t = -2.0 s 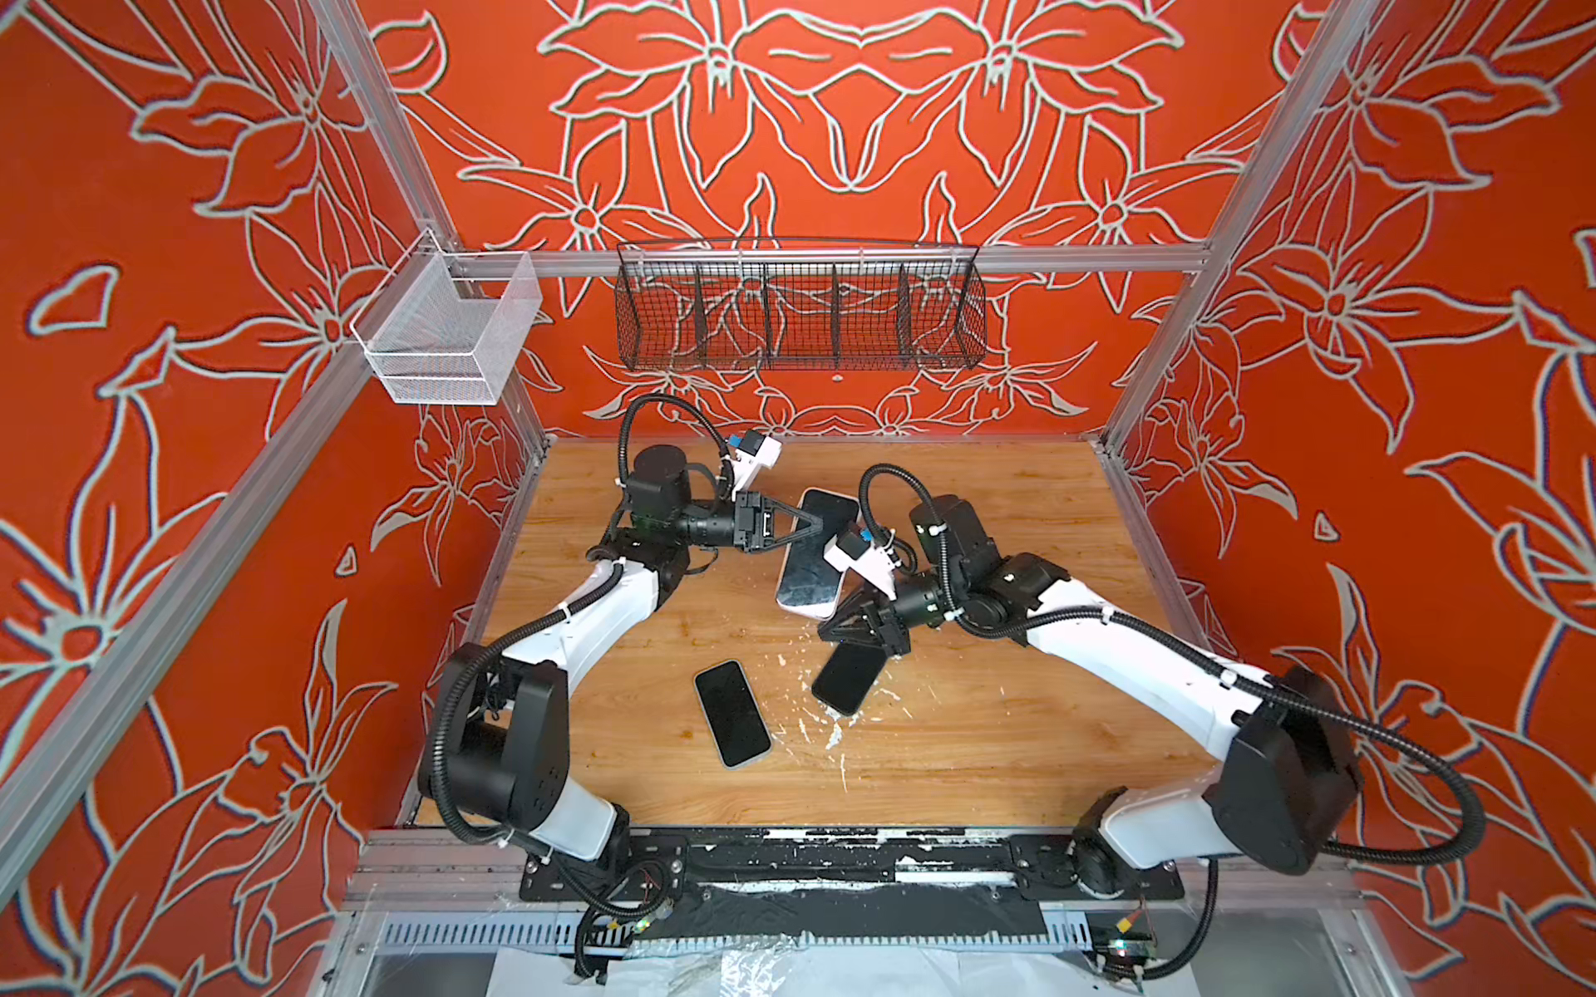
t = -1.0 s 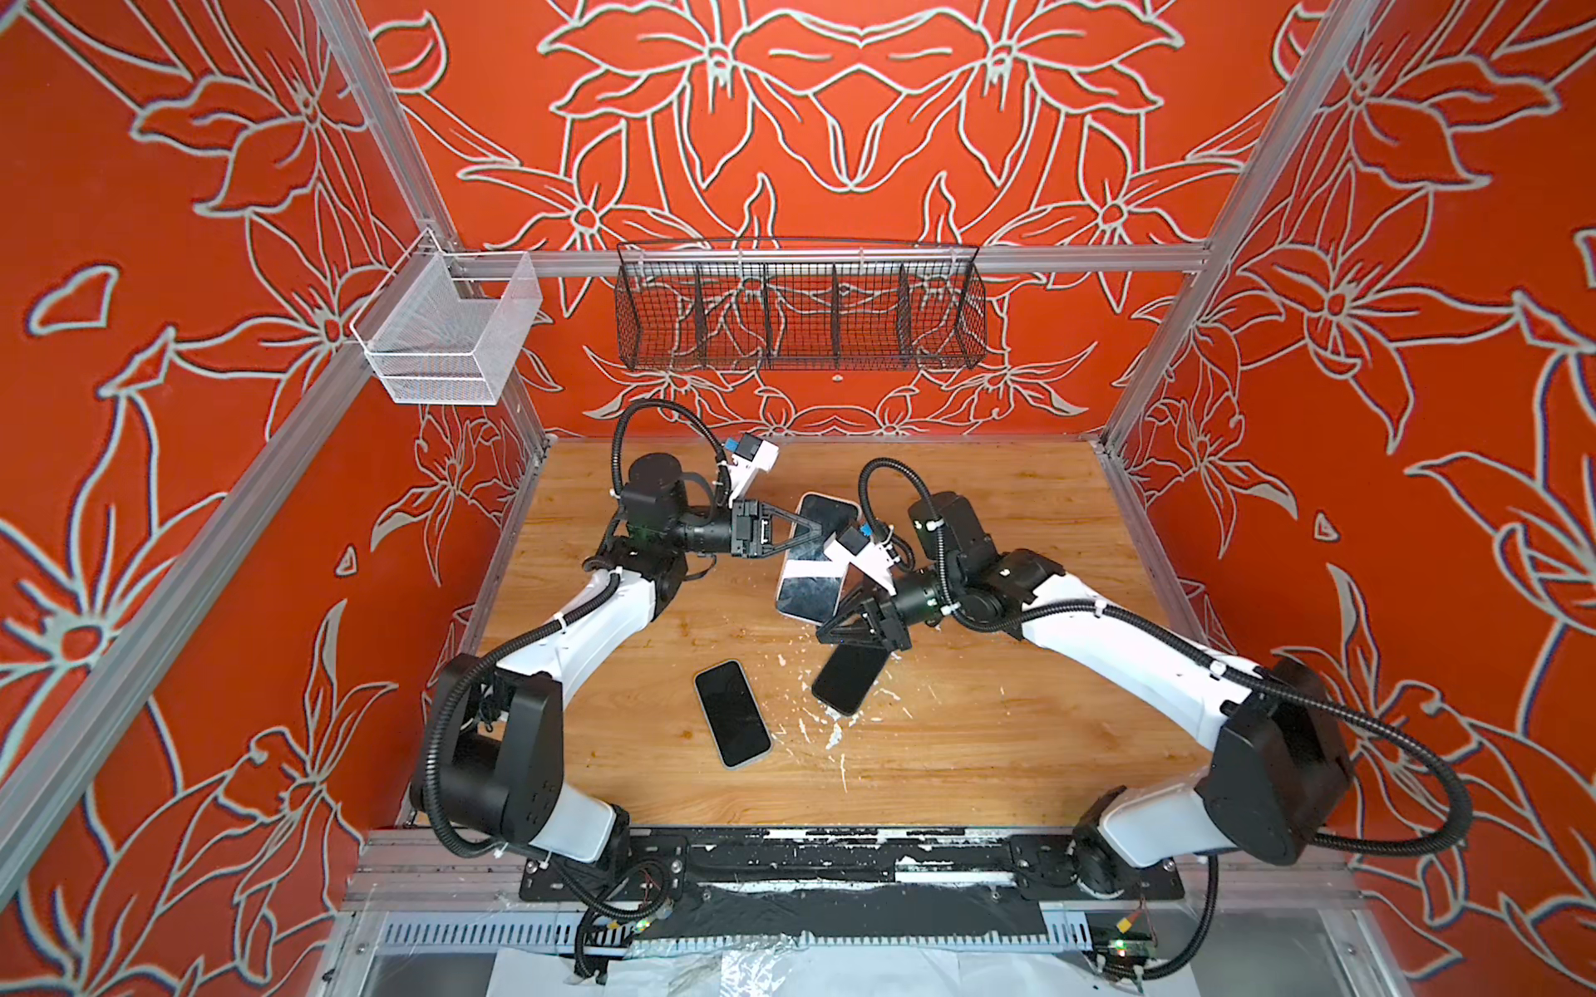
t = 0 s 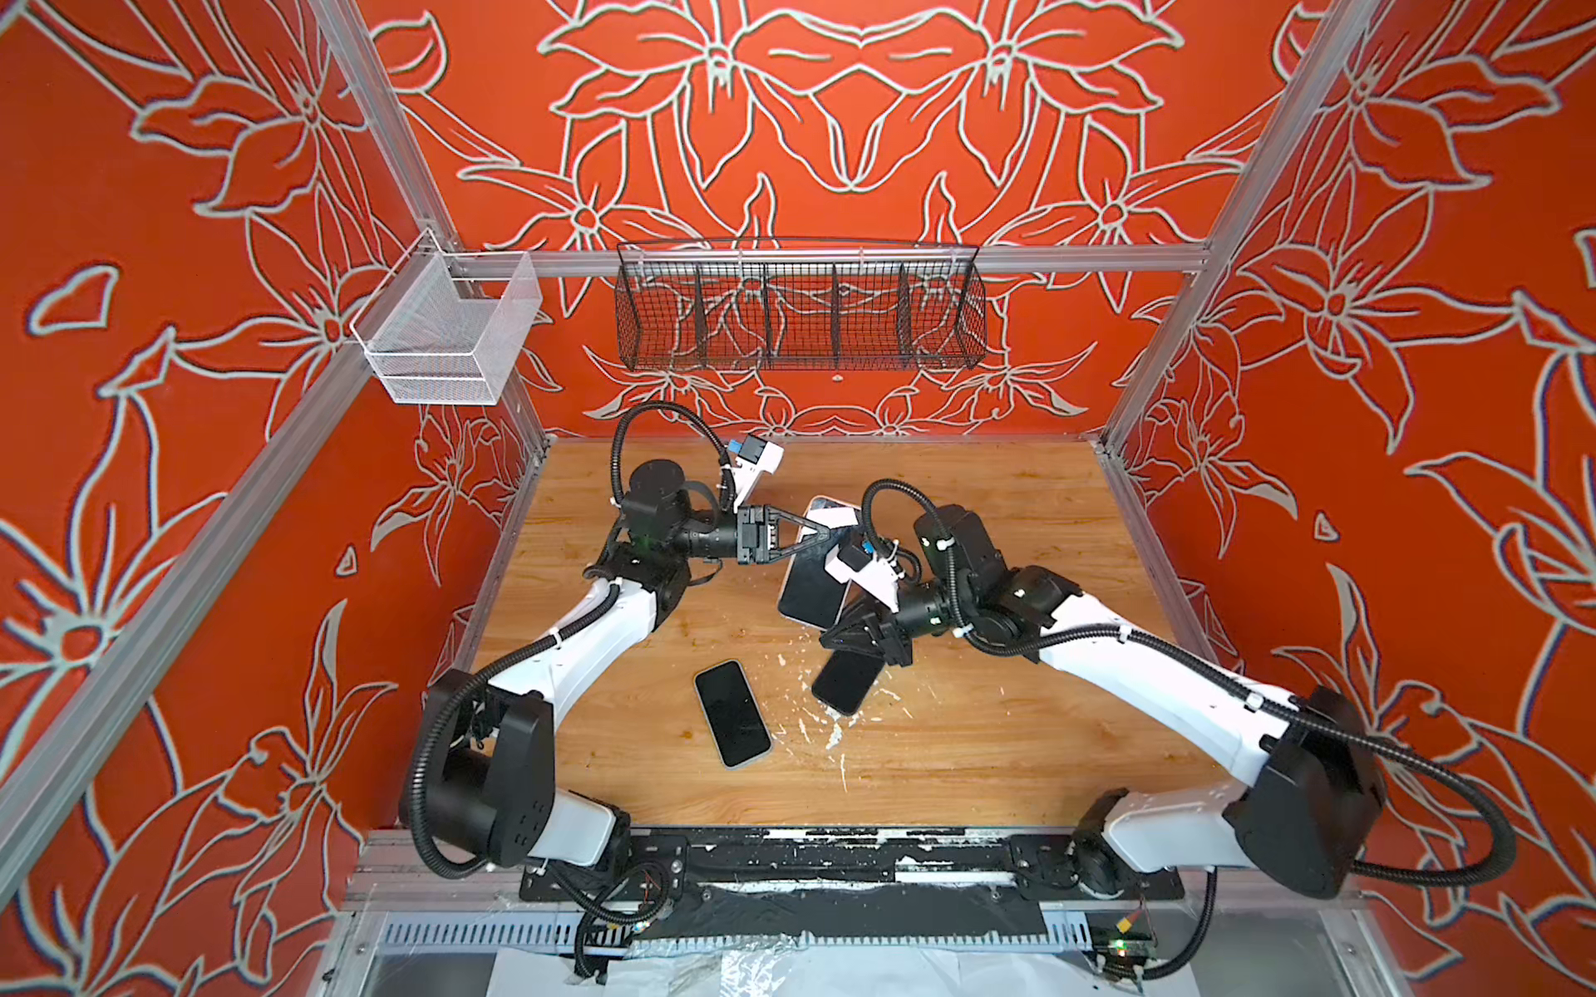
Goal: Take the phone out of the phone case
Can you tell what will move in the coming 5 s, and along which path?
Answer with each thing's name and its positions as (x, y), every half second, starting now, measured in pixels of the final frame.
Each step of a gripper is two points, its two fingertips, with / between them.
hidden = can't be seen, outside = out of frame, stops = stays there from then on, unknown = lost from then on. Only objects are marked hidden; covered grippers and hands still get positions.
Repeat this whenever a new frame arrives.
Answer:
left gripper: (828, 531)/(823, 543) (836, 527)/(831, 539) (837, 519)/(832, 532) (815, 523)/(814, 537) (793, 535)/(795, 550) (792, 542)/(795, 557) (788, 535)/(790, 550) (783, 526)/(788, 541) (795, 533)/(798, 548) stops
right gripper: (821, 638)/(835, 621) (838, 635)/(849, 611) (854, 632)/(868, 602) (867, 632)/(875, 609) (863, 629)/(866, 616) (841, 620)/(847, 607) (830, 617)/(840, 602) (830, 606)/(843, 588) (860, 591)/(868, 571) stops

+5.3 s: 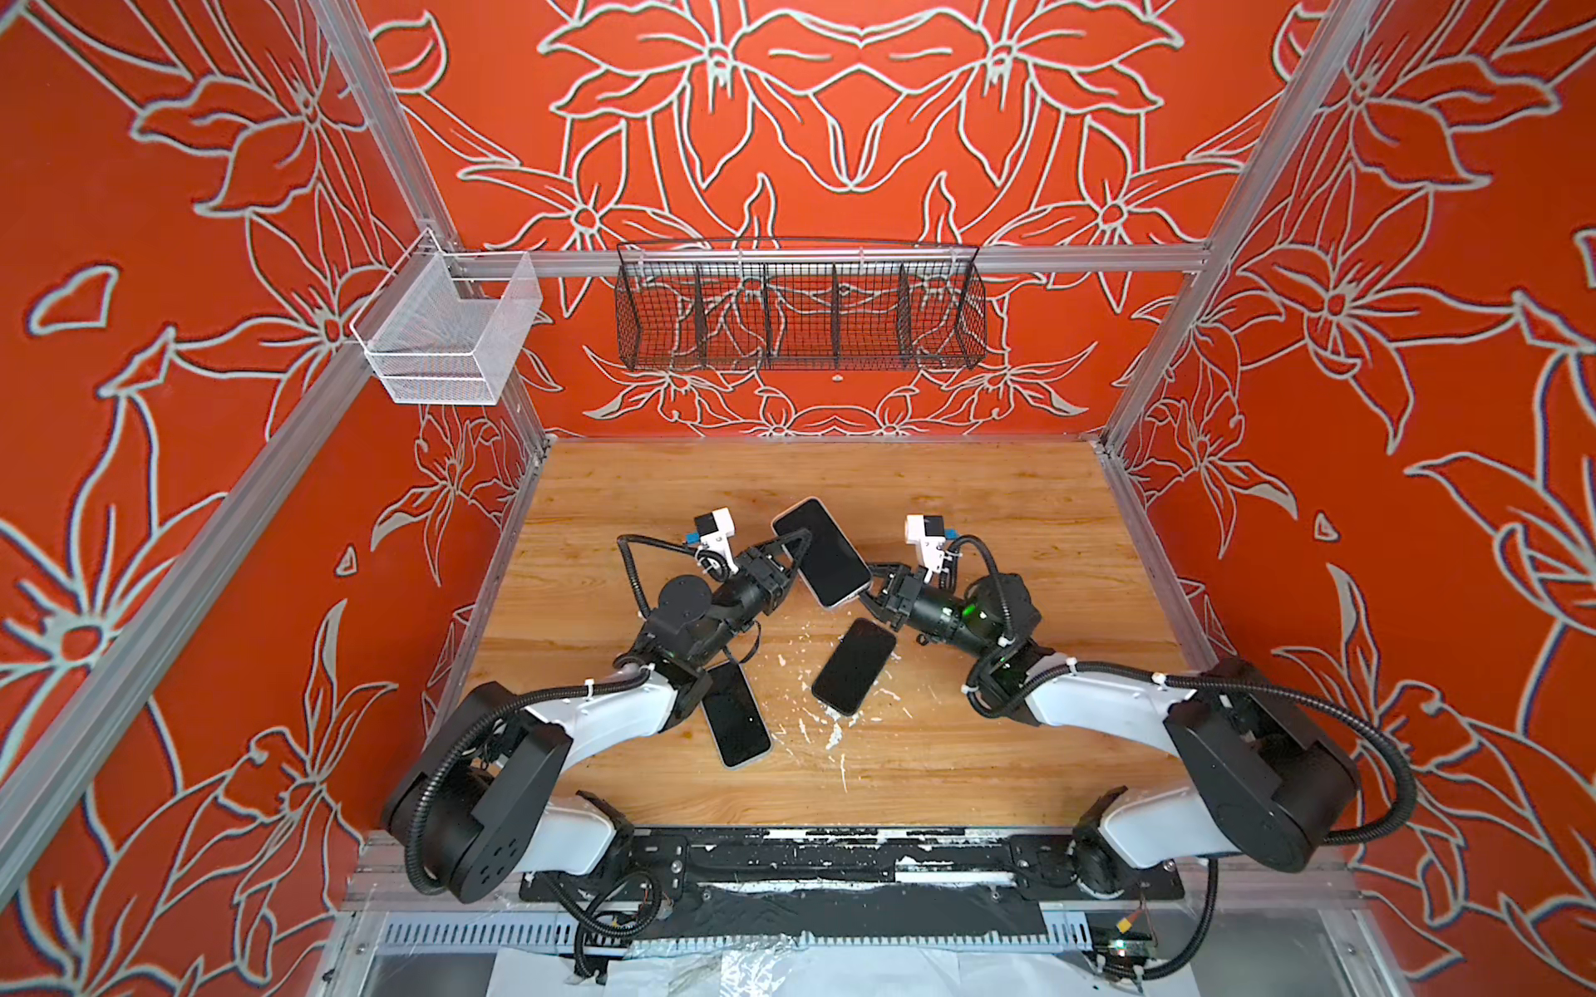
left gripper: (808, 533)/(808, 548) (815, 536)/(815, 551) (813, 536)/(813, 551) (813, 536)/(813, 551) (808, 538)/(811, 554) (788, 553)/(799, 578) (803, 576)/(793, 626) (823, 571)/(815, 623) (821, 560)/(813, 615) stops

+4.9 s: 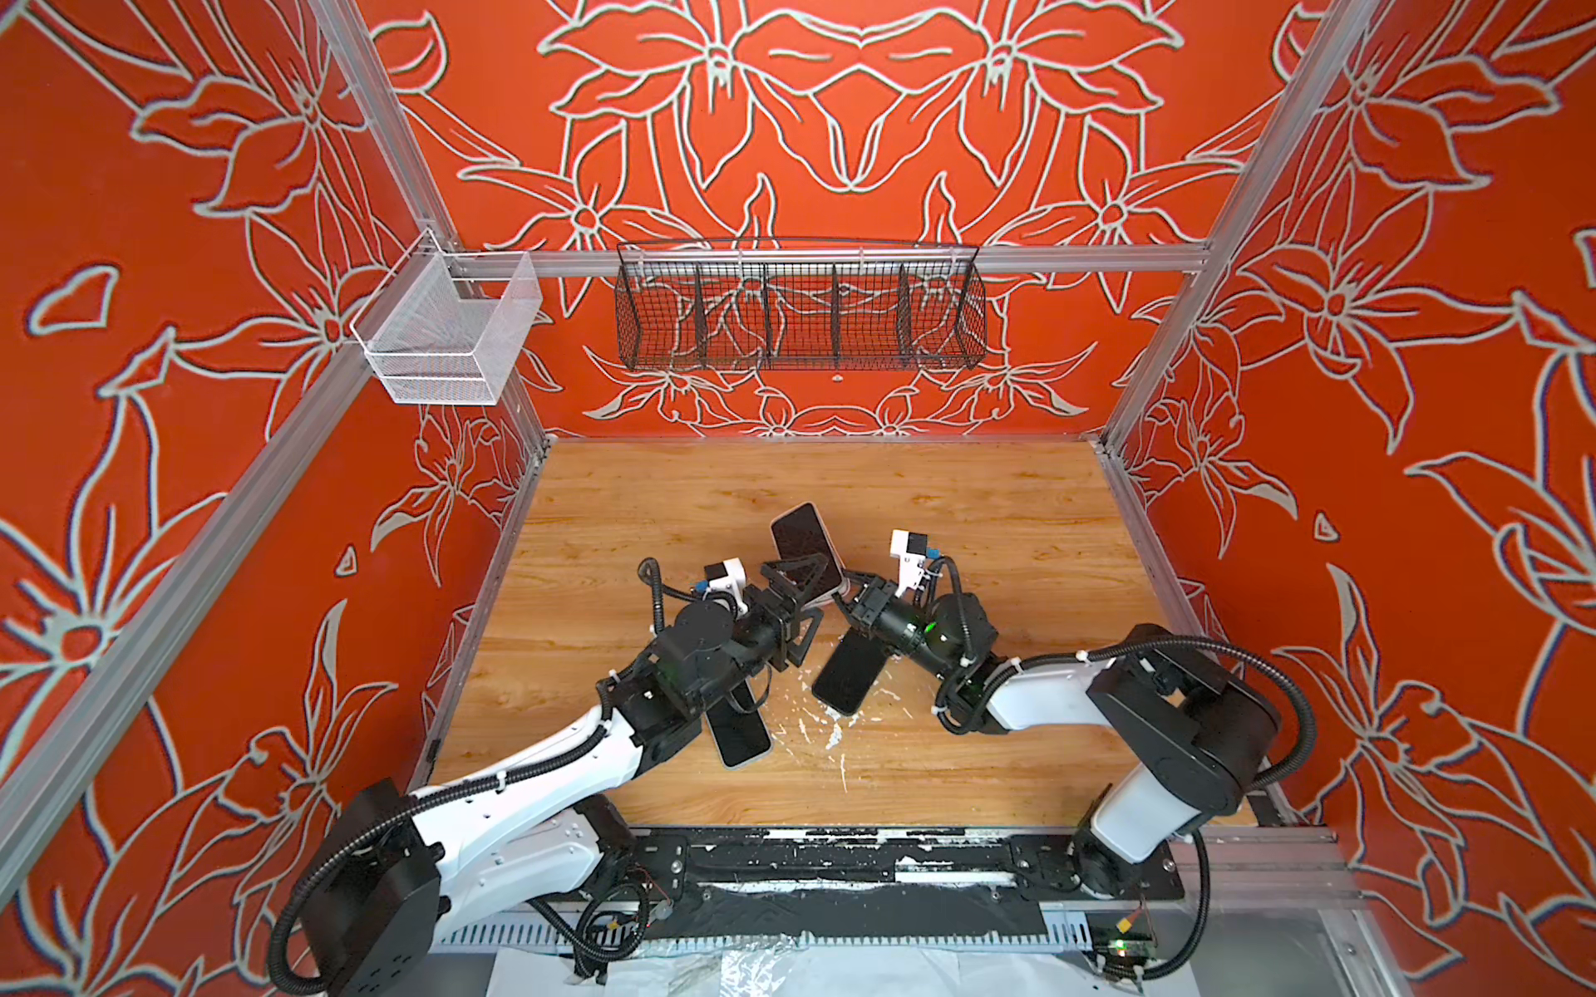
black smartphone: (808, 553) (808, 553) (808, 553) (808, 551) (807, 553) (806, 556) (806, 558) (808, 556) (810, 556) (787, 564) (743, 574)
pink phone case: (810, 556) (810, 556) (810, 555) (808, 554) (808, 557) (807, 559) (806, 561) (808, 561) (811, 559) (843, 551) (907, 541)
left gripper: (828, 558)/(821, 613) (828, 558)/(821, 613) (820, 558)/(817, 612) (818, 556)/(816, 611) (812, 558)/(811, 611) (805, 566)/(802, 610) (803, 576)/(798, 608) (803, 576)/(798, 606) (803, 579)/(796, 606) (779, 591)/(774, 612) (736, 603)/(734, 618)
right gripper: (835, 596)/(845, 576) (835, 596)/(845, 576) (835, 596)/(845, 576) (833, 596)/(843, 576) (833, 597)/(843, 577) (833, 601)/(843, 579) (833, 603)/(843, 581) (836, 603)/(846, 583) (840, 603)/(847, 580) (866, 588)/(869, 568) (919, 565)/(919, 552)

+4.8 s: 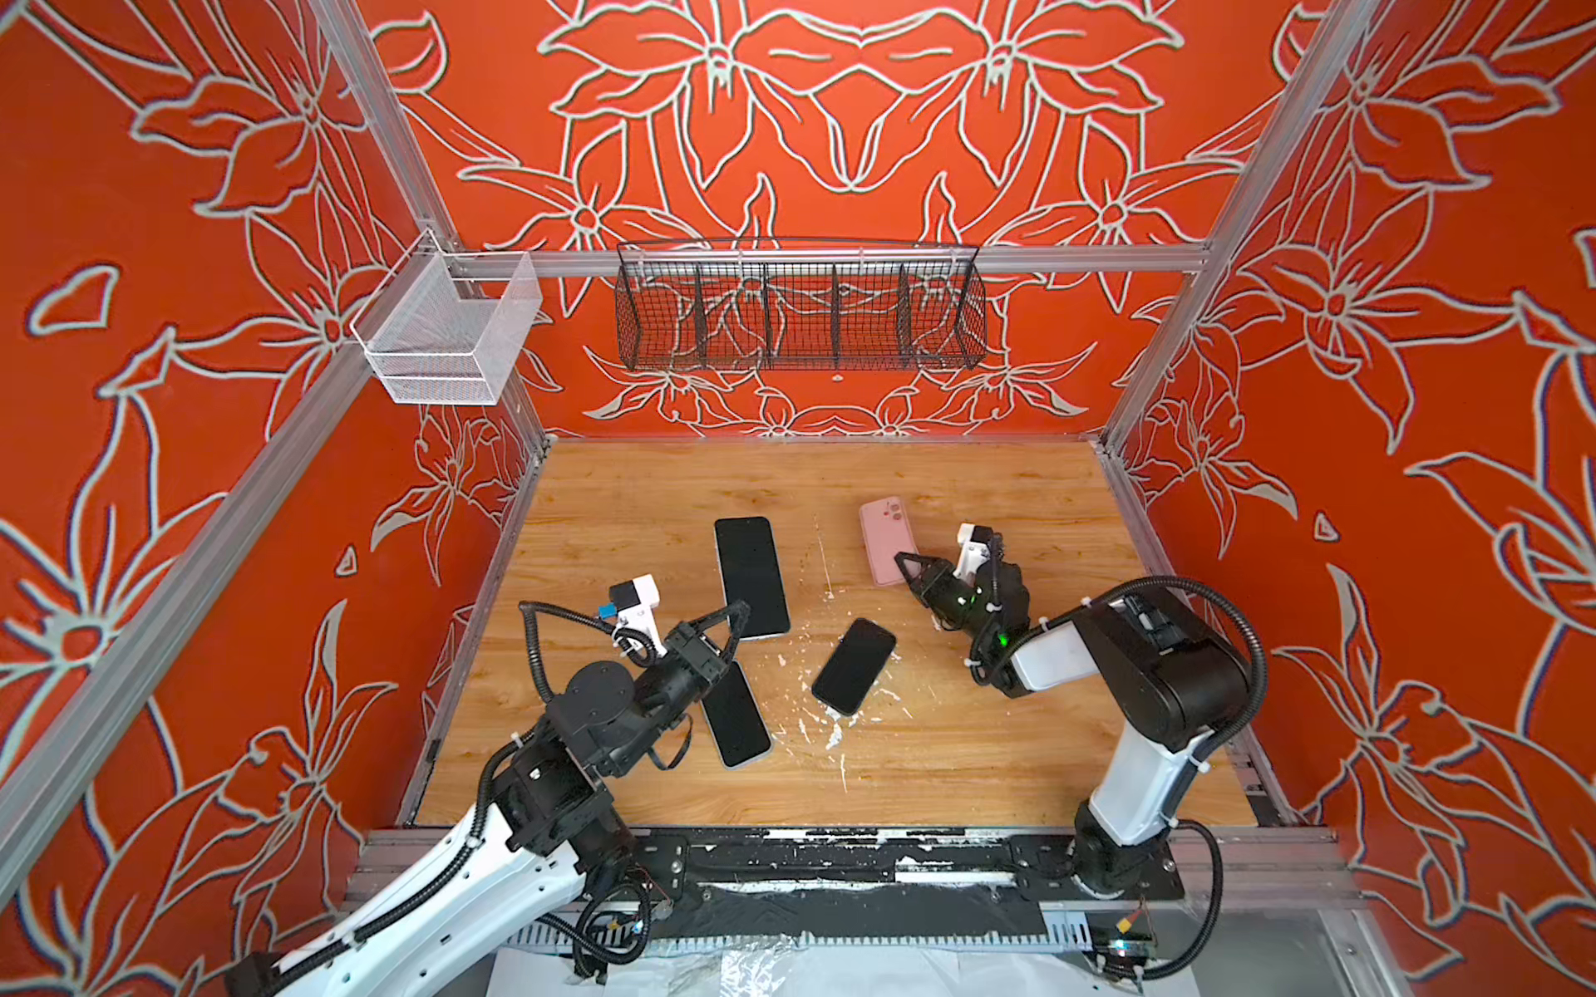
black smartphone: (751, 576) (731, 571) (768, 558) (794, 532) (825, 528) (860, 536) (903, 541) (919, 554) (932, 562) stops
pink phone case: (888, 541) (935, 541) (975, 538) (986, 548) (990, 558) stops
left gripper: (743, 606)/(741, 621) (726, 598)/(723, 613) (758, 578)/(756, 593) (784, 552)/(780, 567) (815, 548)/(810, 563) (848, 553)/(843, 568) (893, 553)/(888, 568) (909, 565)/(904, 580) (923, 573)/(917, 587) stops
right gripper: (900, 566)/(900, 553) (948, 563)/(948, 551) (988, 561)/(985, 548) (997, 566)/(996, 556) (1000, 571)/(1000, 561) (1015, 558)/(1020, 536) (1013, 556)/(1028, 533) (1007, 575)/(1023, 555) (1003, 591)/(1020, 573) (1007, 596)/(1023, 578) (1019, 598)/(1037, 580)

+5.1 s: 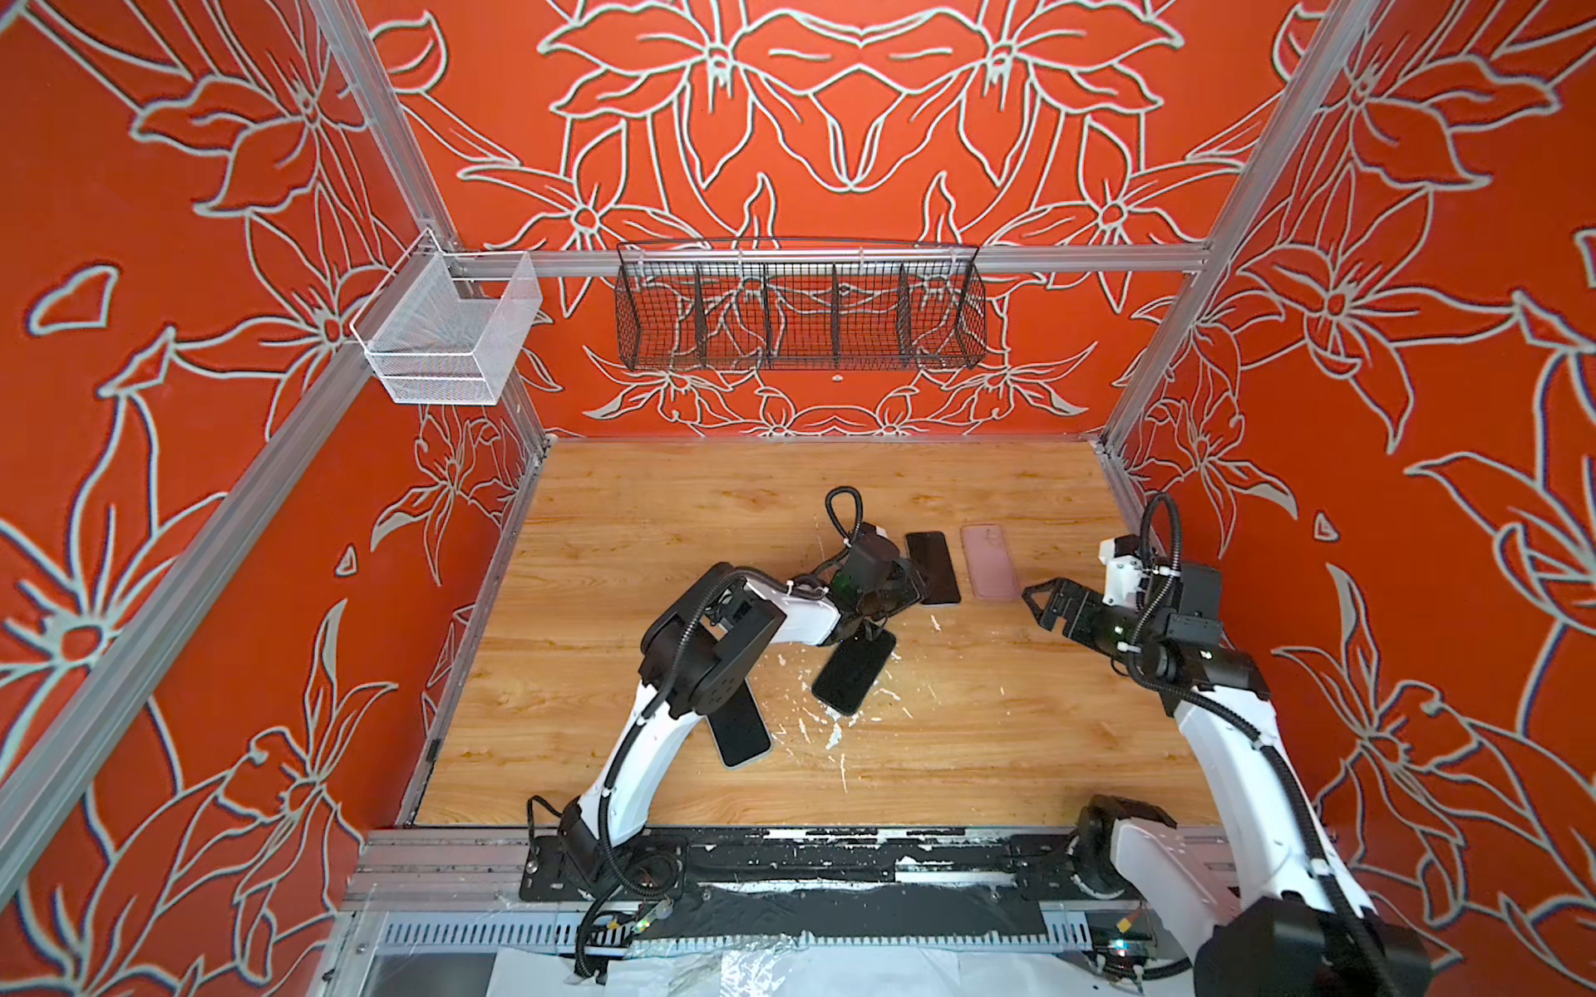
left gripper: (923, 573)/(920, 593) (915, 553)/(915, 581) (913, 534)/(908, 565) (847, 500)/(837, 534) (766, 497)/(756, 525) (720, 493)/(710, 518) (708, 491)/(699, 516) (706, 491)/(698, 516) (703, 491)/(696, 513) (701, 489)/(693, 513) (706, 517)/(694, 542)
right gripper: (1022, 598)/(1040, 581) (1028, 598)/(1045, 583) (1006, 595)/(1027, 581) (945, 607)/(970, 599) (872, 626)/(908, 639) (832, 639)/(883, 666) (822, 649)/(881, 679) (821, 656)/(878, 685) (823, 656)/(878, 683) (828, 658)/(878, 683) (821, 655)/(873, 669)

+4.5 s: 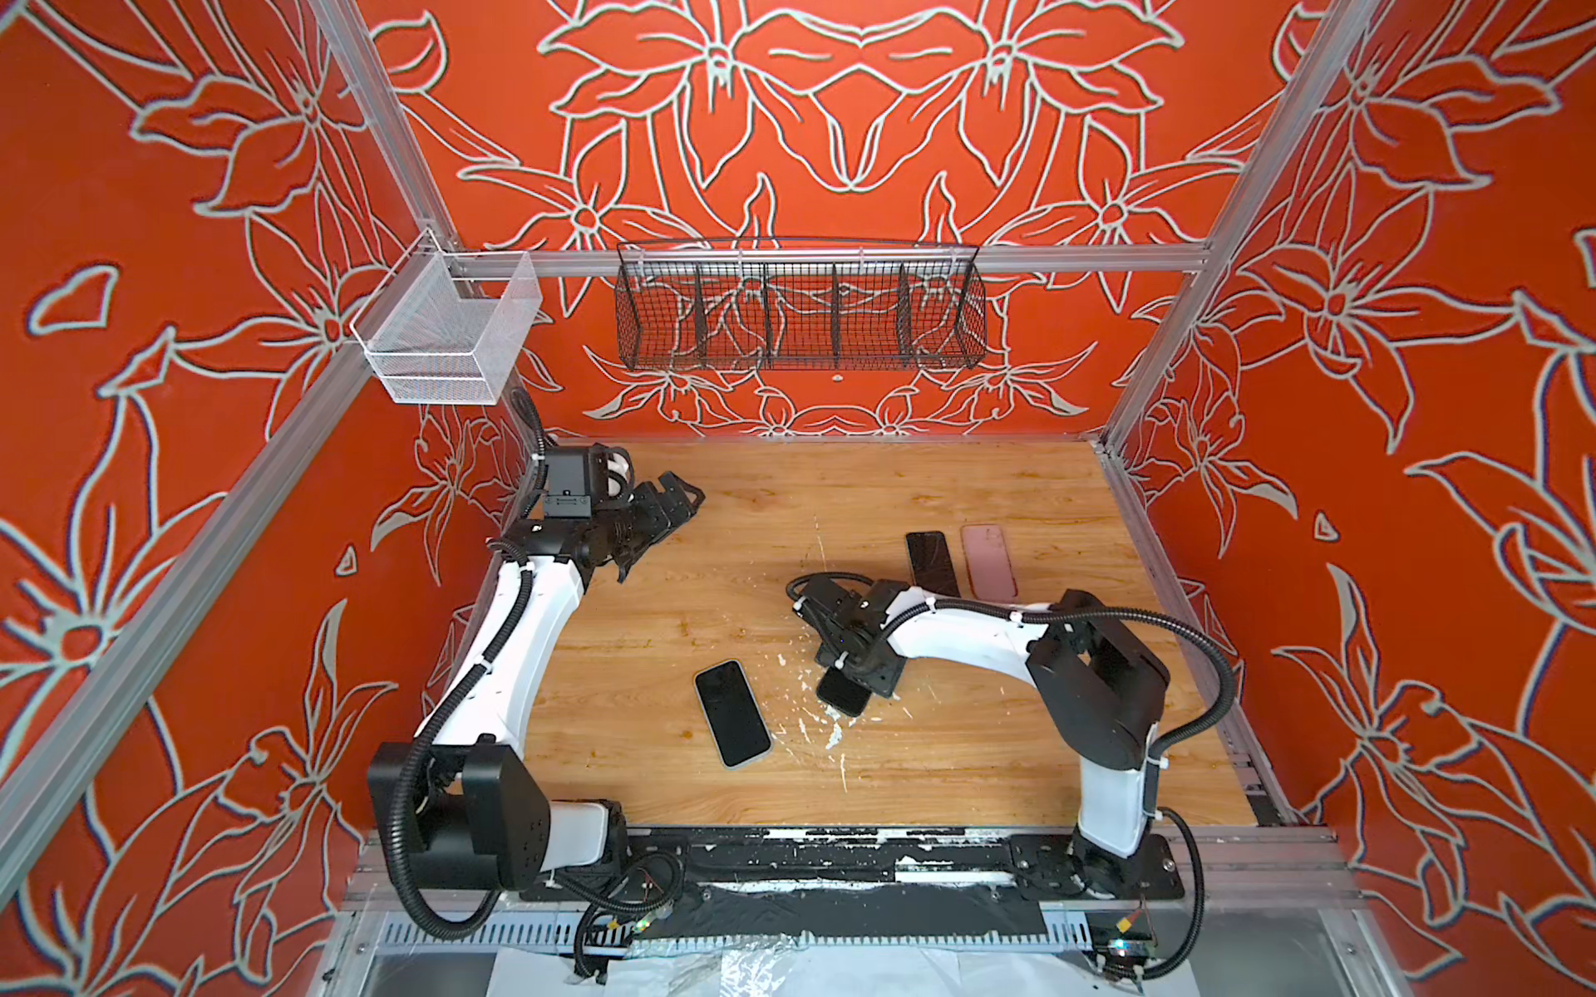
black phone in dark case: (855, 668) (848, 661) (840, 653) (833, 646) (835, 646) (837, 646) (838, 646) (829, 644) (817, 642) stops
left gripper: (701, 489)/(693, 513) (706, 517)/(694, 542) (711, 545)/(695, 570) (716, 573)/(696, 598) (719, 574)/(698, 599) (721, 575)/(700, 600) (725, 576)/(703, 601) (752, 592)/(727, 617) (774, 604)/(751, 629) (783, 606)/(768, 629) (787, 607)/(778, 627)
right gripper: (828, 658)/(878, 683) (821, 655)/(873, 669) (815, 651)/(868, 655) (808, 648)/(863, 641) (809, 653)/(866, 645) (810, 658)/(869, 650) (810, 661)/(870, 653) (804, 654)/(861, 647) (795, 648)/(850, 641) stops

